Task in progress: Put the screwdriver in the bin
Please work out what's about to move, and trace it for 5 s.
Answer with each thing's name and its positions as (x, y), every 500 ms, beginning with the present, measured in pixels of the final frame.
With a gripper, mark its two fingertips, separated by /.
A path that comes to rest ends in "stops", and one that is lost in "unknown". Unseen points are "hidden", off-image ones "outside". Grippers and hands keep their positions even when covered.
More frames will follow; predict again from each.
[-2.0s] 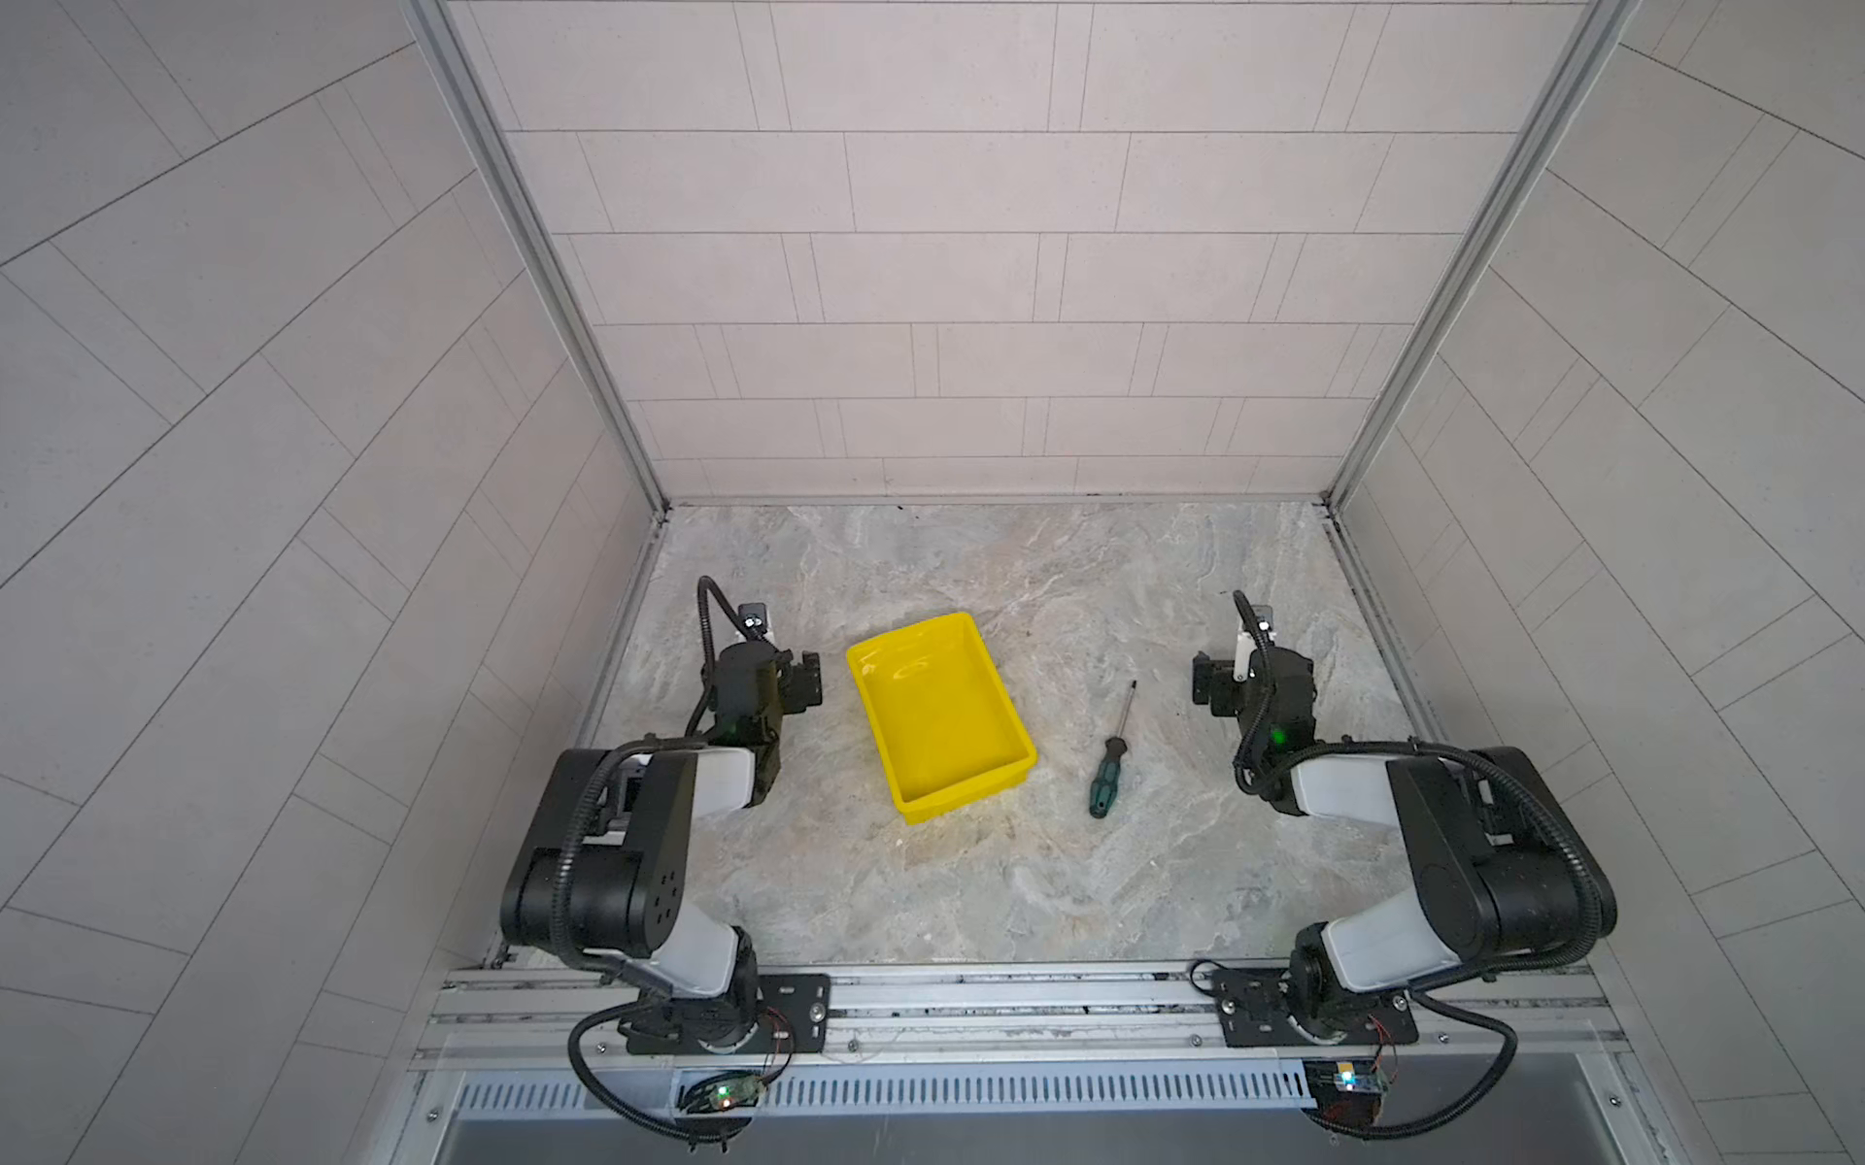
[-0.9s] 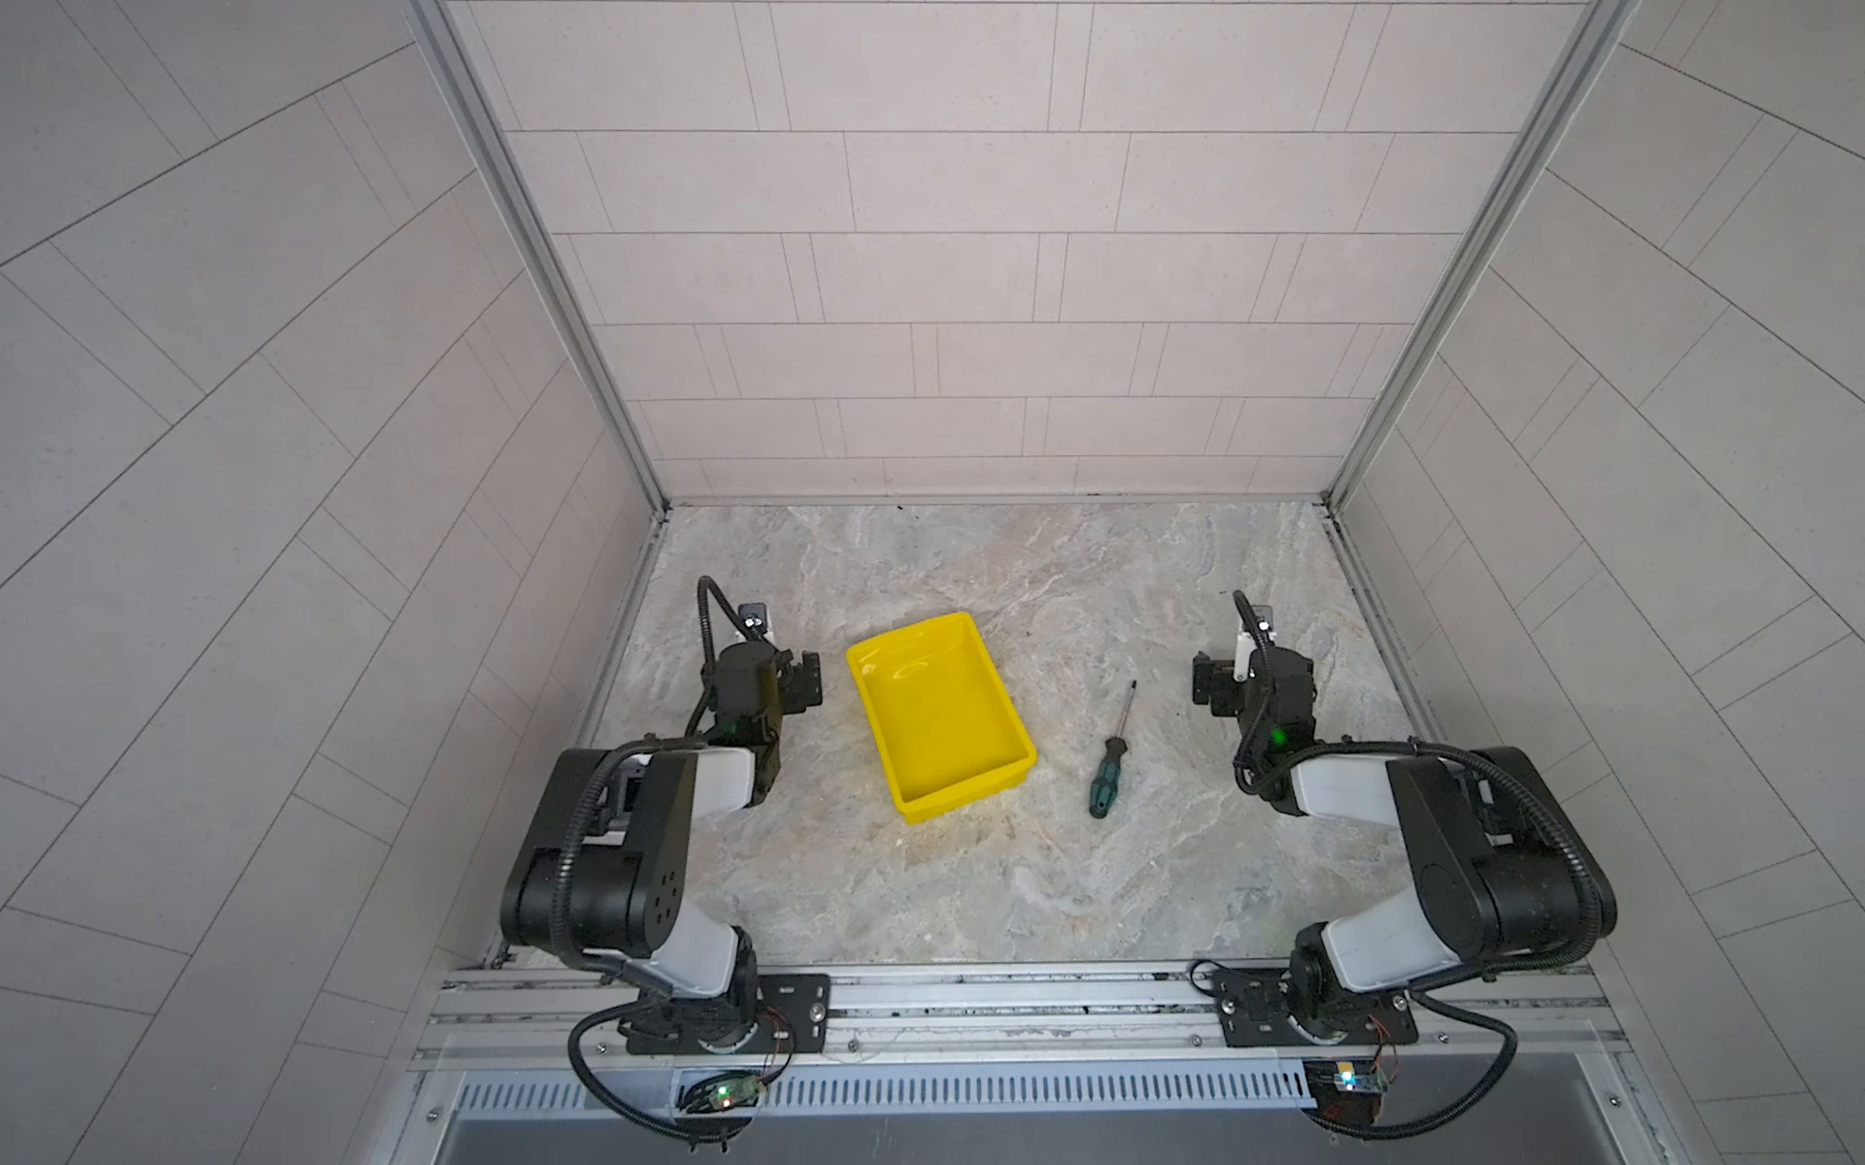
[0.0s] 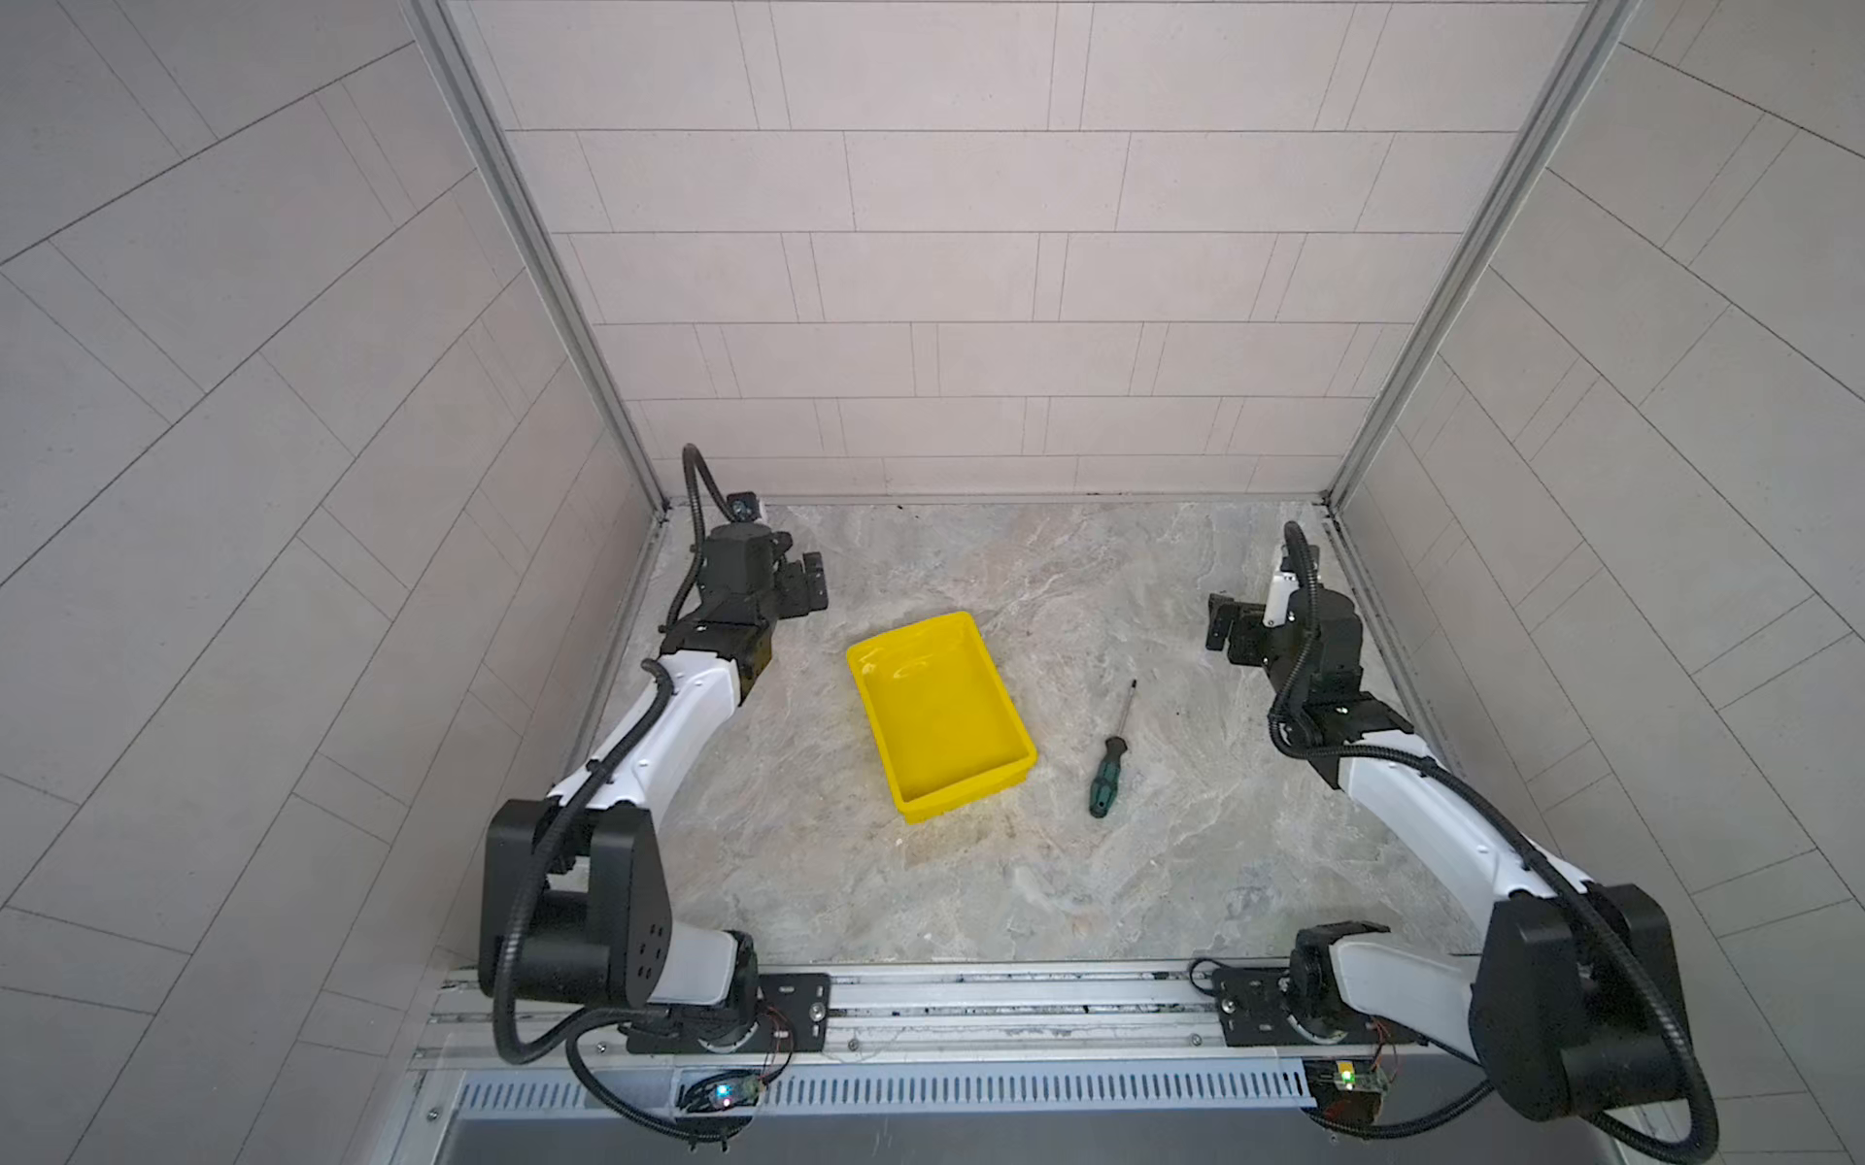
green and black screwdriver: (1113, 754) (1113, 754) (1113, 754) (1113, 754) (1113, 754) (1110, 754) (1101, 751) (1102, 750) (1106, 731) (1080, 672) (959, 687)
left gripper: (714, 565)/(816, 562) (734, 533)/(842, 527) (737, 606)/(833, 603) (734, 603)/(830, 600) (731, 606)/(828, 603) (731, 606)/(828, 603) (734, 606)/(830, 603) (734, 606)/(830, 603) (733, 608)/(829, 605) (727, 598)/(823, 595) (734, 580)/(836, 577)
right gripper: (1215, 603)/(1314, 612) (1186, 603)/(1282, 609) (1107, 737)/(1166, 719) (1098, 744)/(1150, 727) (1096, 751)/(1142, 737) (1096, 751)/(1131, 743) (1090, 749)/(1113, 743) (1091, 747)/(1114, 741) (1094, 728)/(1117, 722) (1065, 672)/(1091, 663) (944, 690)/(968, 676)

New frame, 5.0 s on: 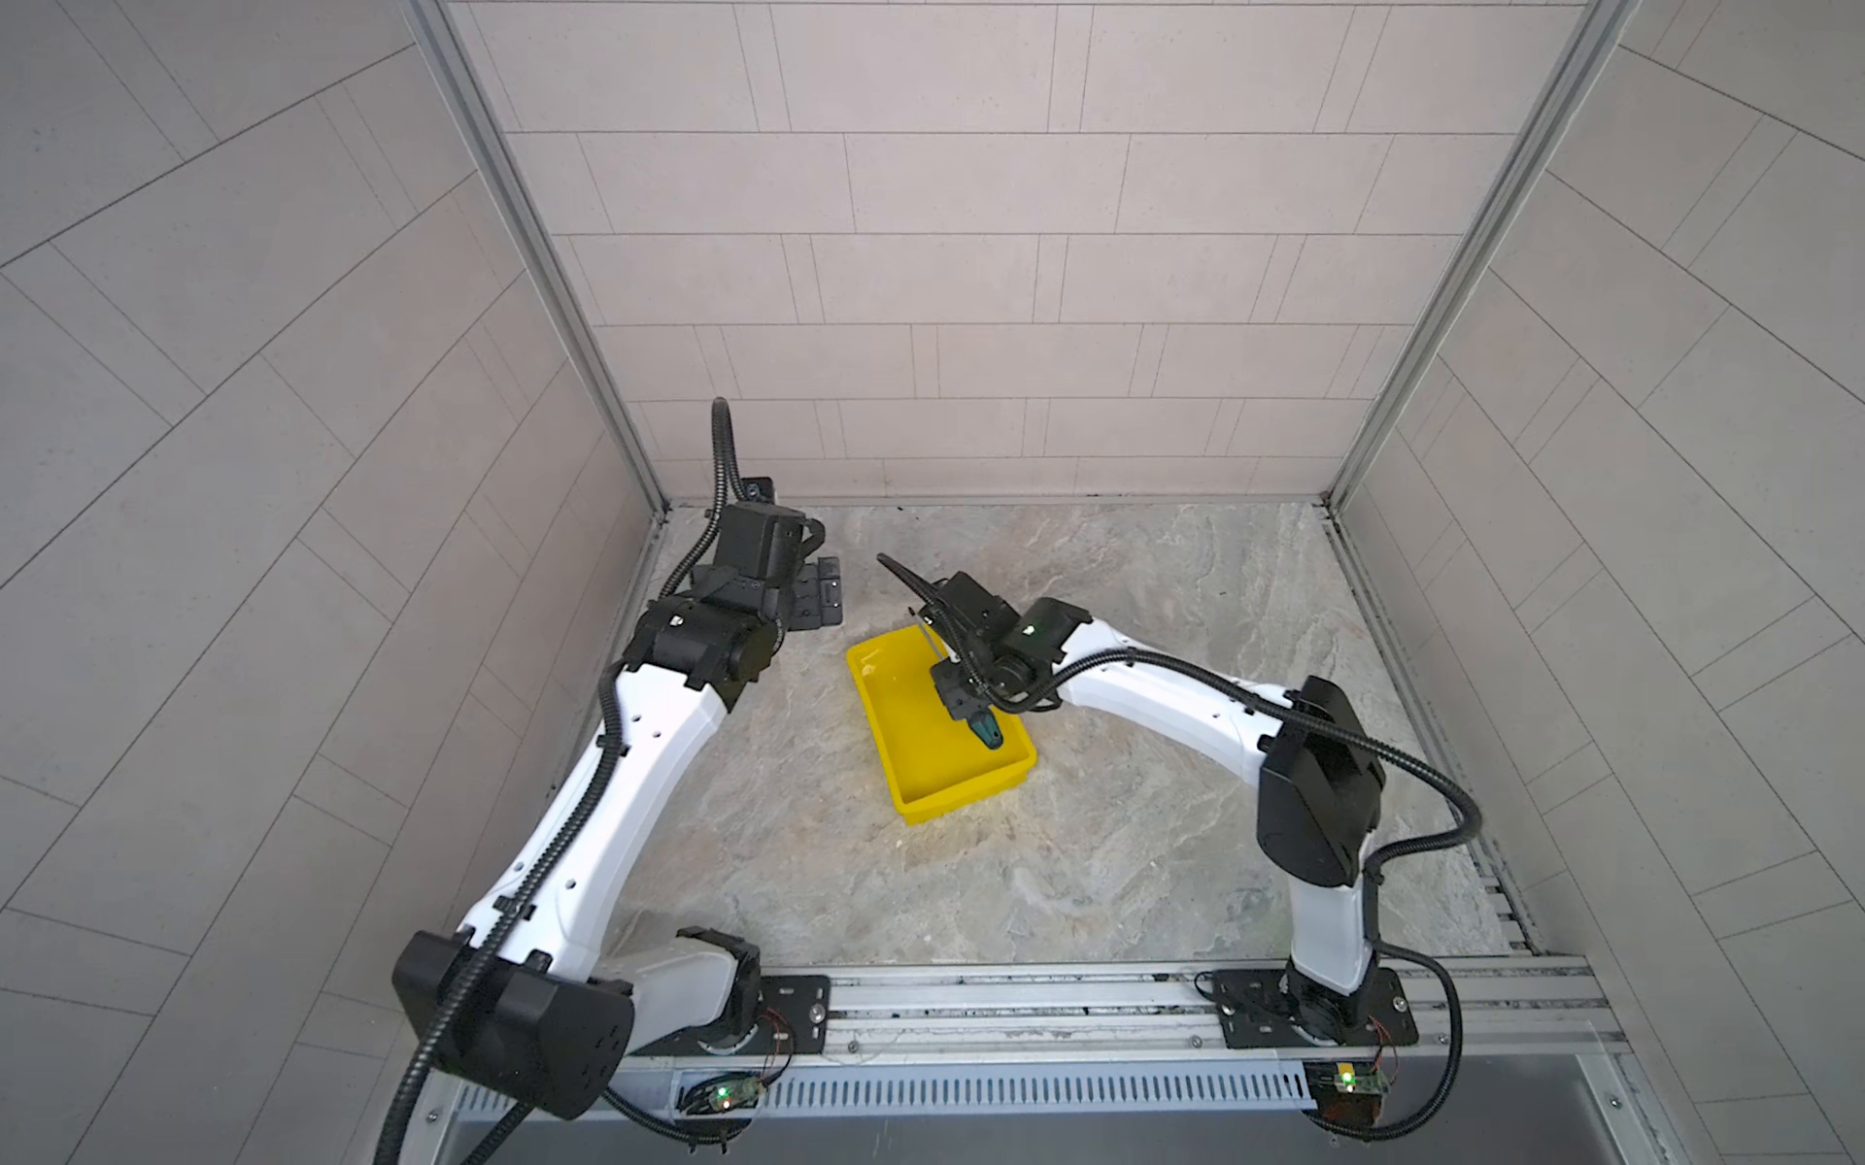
left gripper: (734, 580)/(836, 577) (728, 582)/(828, 580) (723, 582)/(822, 580) (717, 582)/(816, 580) (720, 591)/(816, 588) (717, 600)/(813, 597) (724, 619)/(825, 616) (738, 613)/(843, 610) (700, 660)/(805, 649) (700, 672)/(802, 662) (715, 669)/(811, 664)
right gripper: (944, 690)/(968, 676) (935, 716)/(959, 702) (930, 722)/(953, 708) (924, 722)/(962, 702) (918, 682)/(970, 652) (1023, 644)/(1096, 615) (1125, 624)/(1220, 615) (1205, 635)/(1312, 642) (1255, 648)/(1390, 678) (1258, 669)/(1388, 694) (1250, 677)/(1358, 693)

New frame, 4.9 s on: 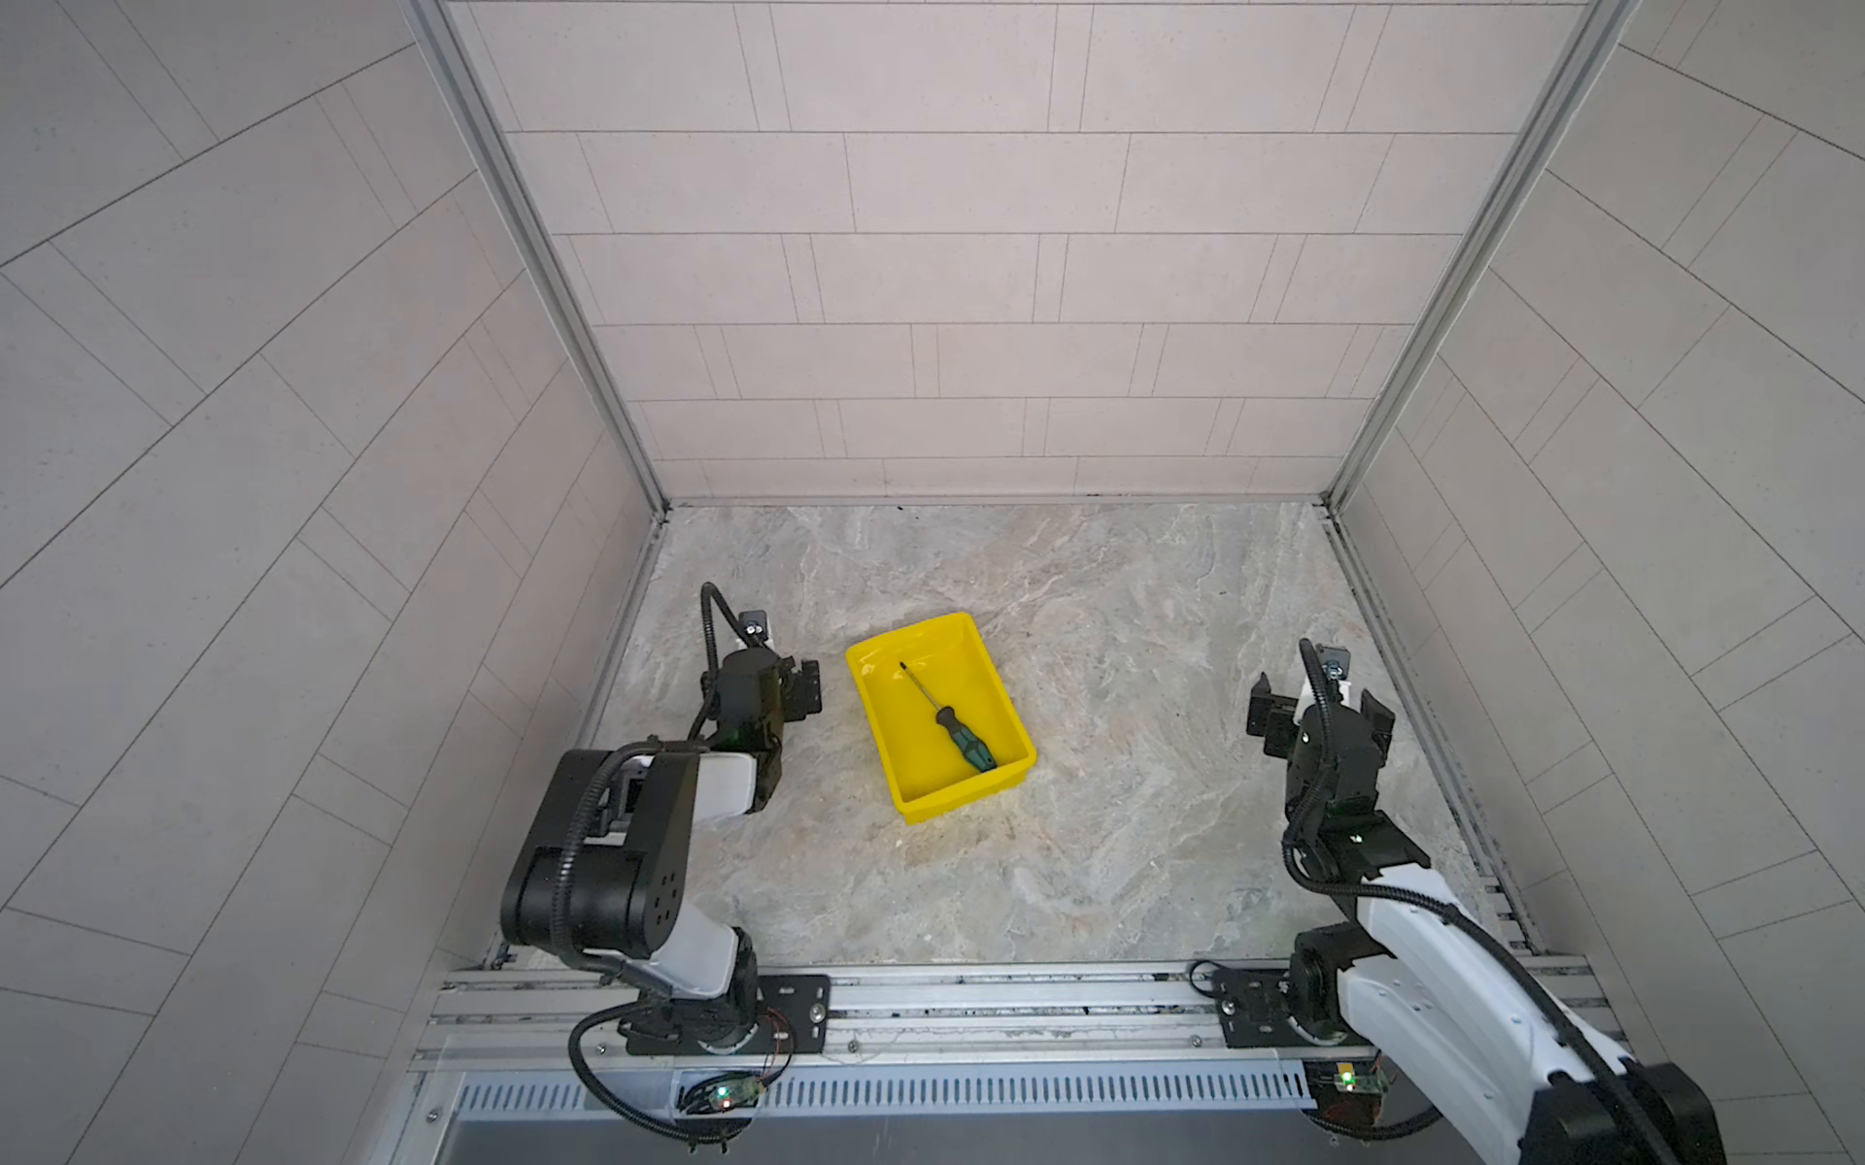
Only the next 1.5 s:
right gripper: (1262, 679)/(1372, 696) (1203, 673)/(1300, 679) stops

